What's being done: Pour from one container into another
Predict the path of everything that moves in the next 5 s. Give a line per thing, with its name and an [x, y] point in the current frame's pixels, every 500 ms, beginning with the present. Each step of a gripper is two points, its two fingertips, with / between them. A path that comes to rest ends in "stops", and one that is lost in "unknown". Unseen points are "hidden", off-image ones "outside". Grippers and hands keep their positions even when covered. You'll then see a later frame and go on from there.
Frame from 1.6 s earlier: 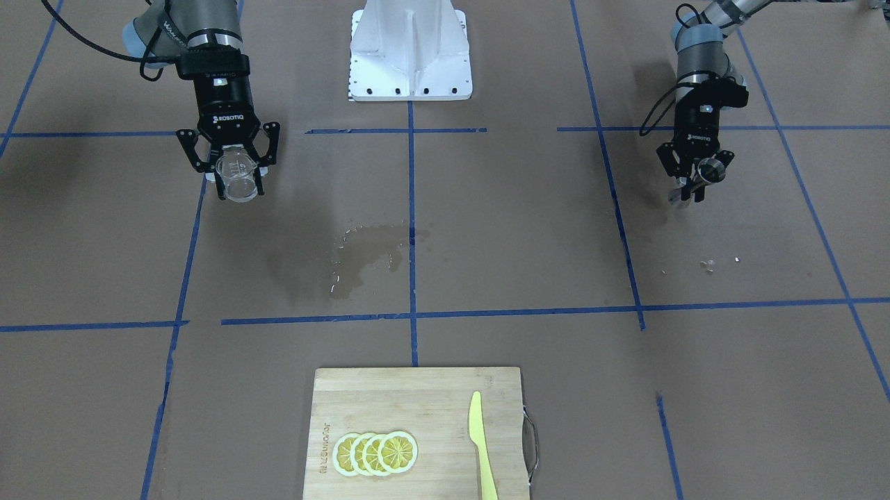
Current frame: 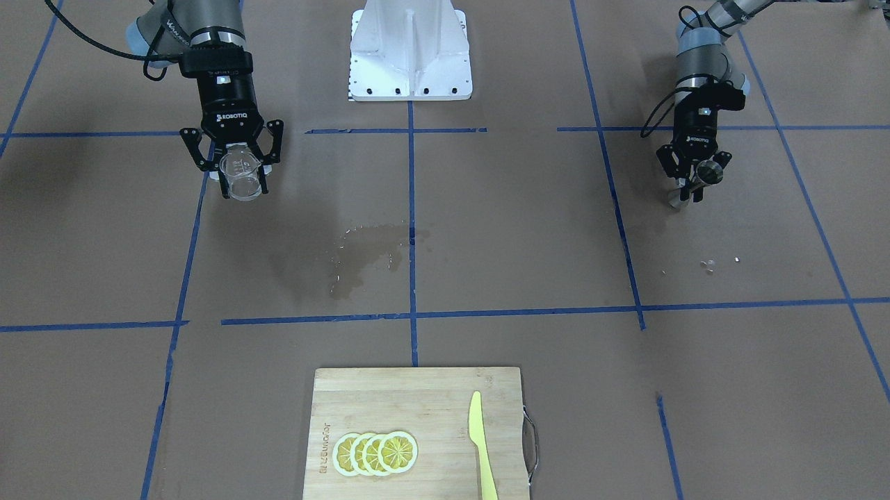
clear glass cup: [242, 176] [242, 176] [242, 176] [242, 176] [242, 176] [242, 177] [242, 177] [241, 179] [235, 186] [228, 193] [203, 209]
robot's left gripper: [696, 202]/[685, 201] [692, 202]/[682, 201] [689, 203]/[679, 201] [691, 203]/[673, 200] [699, 201]/[664, 195] [714, 189]/[669, 179] [716, 165]/[674, 149] [743, 148]/[702, 130] [776, 193]/[731, 176] [852, 267]/[792, 251] outside/[860, 256]
robot's right gripper: [262, 195]/[229, 199] [262, 195]/[229, 199] [262, 195]/[229, 199] [262, 195]/[229, 199] [262, 195]/[229, 200] [263, 195]/[229, 200] [263, 195]/[230, 199] [262, 198]/[229, 202] [255, 206]/[223, 209] [249, 211]/[217, 214] [229, 231]/[199, 235]

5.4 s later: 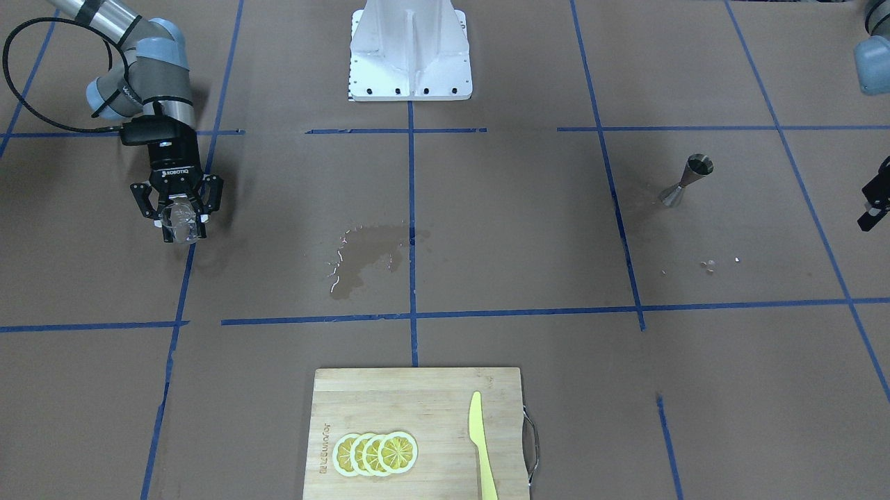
robot's right gripper: [201, 239]/[172, 242] [180, 238]/[152, 241] [184, 233]/[158, 236] [190, 228]/[164, 232] [193, 226]/[167, 230] [197, 223]/[161, 228] [201, 221]/[158, 226] [200, 221]/[161, 227] [204, 214]/[156, 222] [194, 193]/[145, 203] [176, 162]/[128, 176]

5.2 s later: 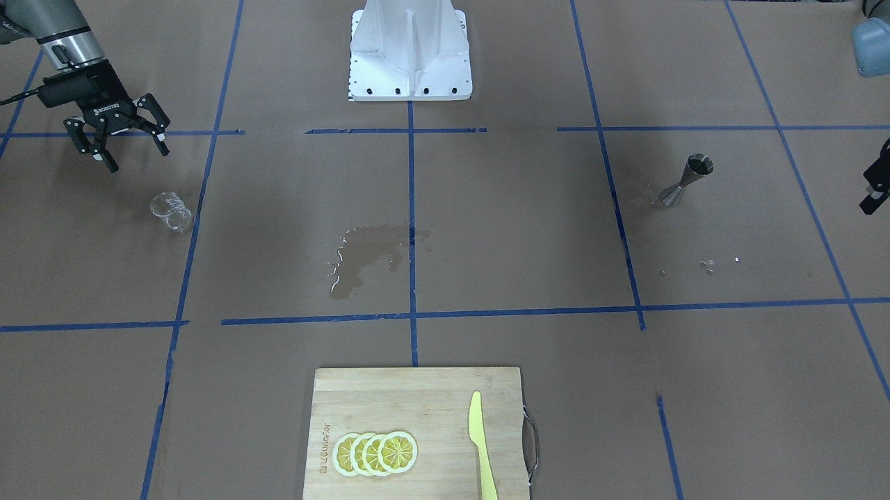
robot's left gripper: outside/[866, 213] outside/[865, 212] outside/[860, 206] outside/[844, 197] [887, 198]/[835, 191] [870, 186]/[823, 176] [878, 180]/[829, 169] outside/[870, 169] outside stops
robot's right gripper: [166, 156]/[118, 171] [106, 168]/[55, 182] [28, 179]/outside outside outside outside outside outside outside outside outside

